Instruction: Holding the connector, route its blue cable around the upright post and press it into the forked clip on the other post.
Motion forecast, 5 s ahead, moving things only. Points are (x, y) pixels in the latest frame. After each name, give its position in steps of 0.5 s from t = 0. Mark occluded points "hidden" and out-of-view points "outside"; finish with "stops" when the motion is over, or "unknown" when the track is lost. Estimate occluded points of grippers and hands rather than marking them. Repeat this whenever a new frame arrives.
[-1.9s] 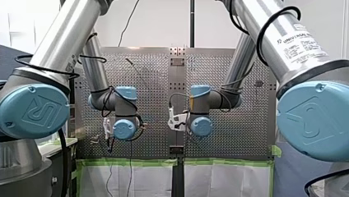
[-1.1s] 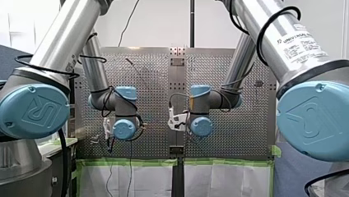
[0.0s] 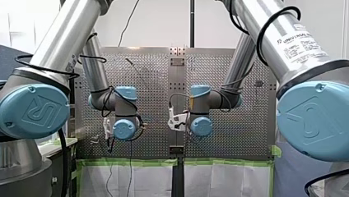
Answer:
blue cable with connector: (136, 155) (136, 155) (136, 155) (136, 155) (136, 155) (136, 155) (136, 155) (136, 156) (135, 157) (133, 160) (131, 162)
robot's left gripper: (137, 120) (137, 120) (137, 120) (137, 120) (137, 120) (137, 120) (137, 120) (137, 120) (135, 122) (132, 133) (131, 137)
robot's right gripper: (187, 116) (187, 116) (187, 116) (187, 116) (187, 116) (187, 116) (187, 116) (186, 122) (186, 123) (186, 123) (186, 126)

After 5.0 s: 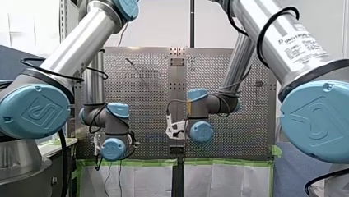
blue cable with connector: (131, 162) (132, 156) (135, 148) (135, 139) (134, 134) (132, 129) (127, 122) (117, 120) (113, 121) stops
robot's left gripper: (131, 137) (129, 130) (135, 116) (136, 100) (136, 83) (130, 63) (120, 43) (116, 35) (113, 45) (108, 48) (112, 53)
robot's right gripper: (186, 126) (186, 116) (183, 97) (183, 74) (182, 65) (179, 58) (175, 53) (171, 54) (168, 43) (166, 40) (165, 47)

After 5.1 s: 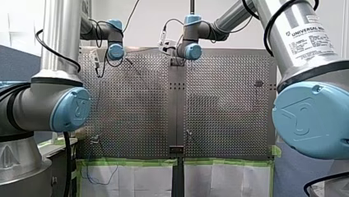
blue cable with connector: (111, 122) (111, 125) (112, 126) (113, 127) (114, 127) (120, 124) (131, 122) (135, 125) (139, 125) (143, 124) (147, 121)
robot's left gripper: (112, 56) (114, 62) (115, 65) (116, 68) (118, 70) (122, 71) stops
robot's right gripper: (166, 48) (165, 51) (166, 49) (168, 58) (169, 67) (174, 80) (185, 89) (202, 96) (221, 107) (227, 126) (227, 147)

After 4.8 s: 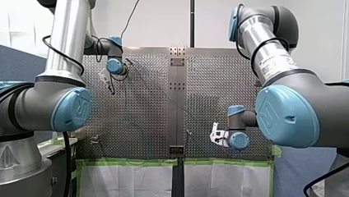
robot's right gripper: (228, 138) (225, 160) (225, 170) (223, 175) (224, 188) (224, 186) (223, 179) (225, 164) (222, 146) (225, 133) (227, 135)

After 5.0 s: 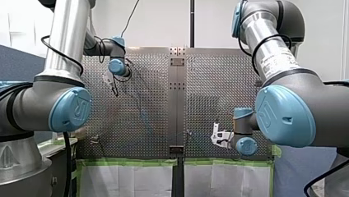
robot's left gripper: (126, 72) (124, 75) (114, 76) (107, 61) (112, 39) (116, 37) (117, 47) (118, 47) (117, 47) (118, 46) (122, 44)

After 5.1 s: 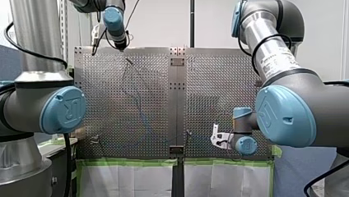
robot's left gripper: (122, 46) (127, 62) (137, 61) (138, 62) (140, 67) (138, 64) (136, 67) (134, 67) (132, 72) (129, 72) (130, 69)

